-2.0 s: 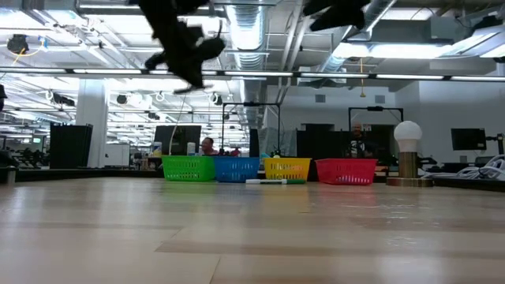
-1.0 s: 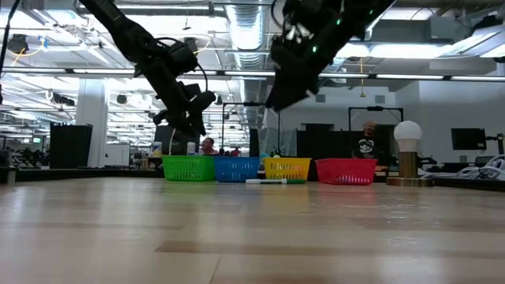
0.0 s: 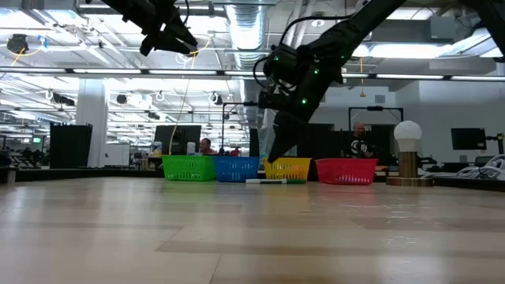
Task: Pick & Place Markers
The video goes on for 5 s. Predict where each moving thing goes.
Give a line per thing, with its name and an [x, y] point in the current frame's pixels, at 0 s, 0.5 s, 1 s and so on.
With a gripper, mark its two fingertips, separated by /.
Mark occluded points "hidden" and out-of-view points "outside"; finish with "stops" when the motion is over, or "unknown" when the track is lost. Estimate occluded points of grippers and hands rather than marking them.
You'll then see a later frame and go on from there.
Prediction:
robot's right gripper: [268, 161]/[269, 158] [257, 172]/[257, 170] [272, 184]/[270, 181] [275, 188]/[273, 186] [260, 172]/[259, 170] [267, 172]/[266, 170] [275, 183]/[274, 182] [263, 176]/[261, 174] [266, 187]/[265, 184] [256, 173]/[255, 170] [264, 174]/[263, 172]

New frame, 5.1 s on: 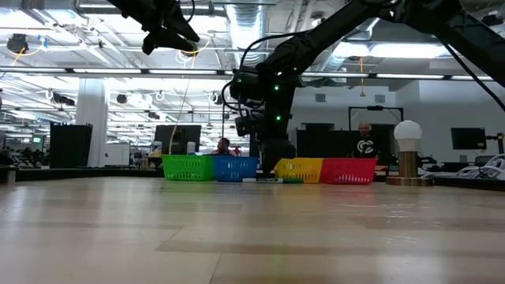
white marker with green cap: [273, 181] [273, 181] [273, 181] [274, 182] [275, 182] [275, 182] [277, 183] [276, 183] [277, 184] [265, 148] [245, 80]
robot's left gripper: [194, 50]/[198, 42] [194, 50]/[198, 42] [194, 50]/[198, 42] [194, 50]/[198, 42] [194, 50]/[198, 41] [197, 45]/[200, 36] [197, 44]/[201, 34] [197, 44]/[201, 34] [197, 44]/[201, 34] [197, 44]/[201, 34] [191, 21]/[193, 12]
robot's right gripper: [264, 174]/[263, 172] [272, 177]/[270, 175] [264, 166]/[263, 165] [270, 181]/[269, 180] [271, 182]/[269, 181] [268, 183]/[267, 182] [269, 181]/[269, 181] [269, 182]/[266, 182] [276, 201]/[275, 201] [261, 158]/[261, 158] [230, 69]/[230, 69]

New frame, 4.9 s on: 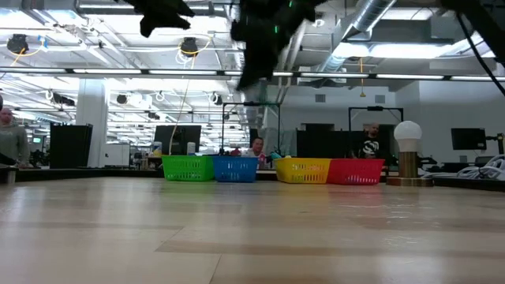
white marker with green cap: [246, 85] [239, 60] [231, 36] [223, 11] [223, 9] [222, 8] [220, 21] [214, 54] [211, 100] [218, 181] [218, 181]
robot's left gripper: [191, 28]/[194, 19] outside [213, 1]/outside outside outside outside outside outside outside [210, 23]/[210, 23] [204, 65]/[205, 62]
robot's right gripper: [239, 95]/[239, 95] [227, 13]/[227, 14] outside outside outside outside outside outside outside/[228, 12] [242, 24]/[246, 37] [269, 43]/[268, 54]

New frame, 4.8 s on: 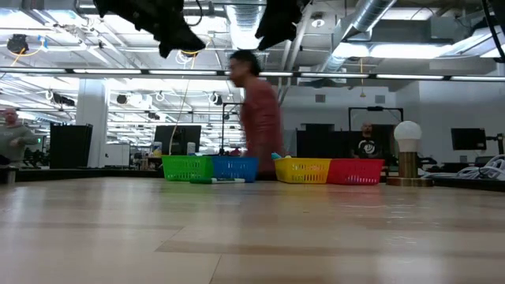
white marker with green cap: [218, 181] [218, 181] [218, 181] [218, 181] [218, 181] [218, 181] [218, 181] [219, 181] [221, 166] [222, 128] [204, 111]
robot's left gripper: [205, 46]/[205, 46] [213, 89]/[215, 87] [224, 131]/[230, 129] [229, 152]/[236, 149] [220, 159]/[227, 157] [217, 159]/[224, 158] [199, 181]/[206, 180] [191, 193]/[194, 193] [194, 192]/[196, 192] [209, 143]/[210, 142] [187, 111]/[189, 110]
robot's right gripper: [255, 36]/[258, 47] [277, 35]/[273, 53] [296, 40]/[295, 57] [305, 60]/[302, 76] [305, 59]/[302, 76] [305, 59]/[302, 76] [301, 54]/[298, 71] [299, 50]/[297, 68] [299, 43]/[296, 63] [299, 41]/[296, 62] [295, 42]/[294, 63]

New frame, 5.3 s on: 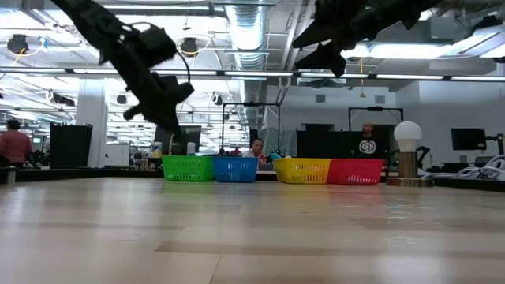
robot's left gripper: [177, 132]/[179, 132] [182, 143]/[186, 141] [191, 91]/[195, 85] [145, 30]/[146, 22] [144, 62]/[145, 55] [148, 91]/[150, 84] [149, 100]/[151, 93] stops
robot's right gripper: [293, 47]/[294, 66] [290, 41]/[291, 61] [290, 41]/[293, 64] outside [402, 1]/[391, 23] [395, 45]/[385, 66] stops

